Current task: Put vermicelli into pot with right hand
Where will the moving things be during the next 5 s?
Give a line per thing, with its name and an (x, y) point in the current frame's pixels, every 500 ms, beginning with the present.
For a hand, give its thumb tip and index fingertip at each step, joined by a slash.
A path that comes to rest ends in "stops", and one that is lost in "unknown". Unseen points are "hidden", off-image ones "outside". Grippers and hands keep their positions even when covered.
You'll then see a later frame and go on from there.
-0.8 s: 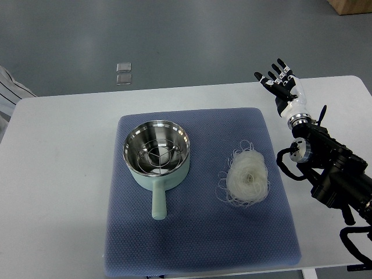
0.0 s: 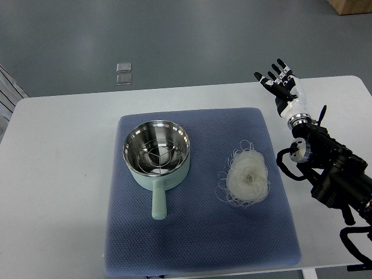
white vermicelli bundle: (247, 177) (247, 177) (247, 177) (247, 177) (247, 177) (247, 177) (247, 178) (246, 181) (245, 183) (245, 175) (237, 147)
right robot hand: (255, 74)/(269, 72) (255, 71)/(268, 69) (252, 68)/(266, 60) (245, 76)/(253, 41) (256, 117)/(229, 78) (267, 159)/(227, 134) (271, 183)/(229, 161) (262, 195)/(220, 174) (257, 197)/(225, 182) (249, 183)/(227, 171) (235, 150)/(219, 139)

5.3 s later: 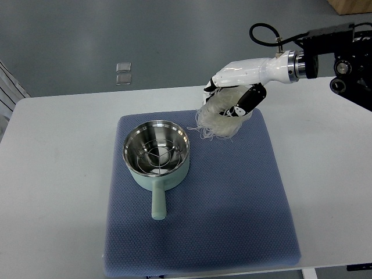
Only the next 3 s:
white vermicelli bundle: (224, 111) (163, 122) (143, 134) (143, 145) (144, 153) stops
right robot hand: (221, 113)/(205, 102) (162, 123)/(143, 111) (145, 124)/(120, 105) (150, 121)/(116, 91) (163, 100)/(134, 65) (200, 32)/(211, 8) (237, 44)/(252, 38)

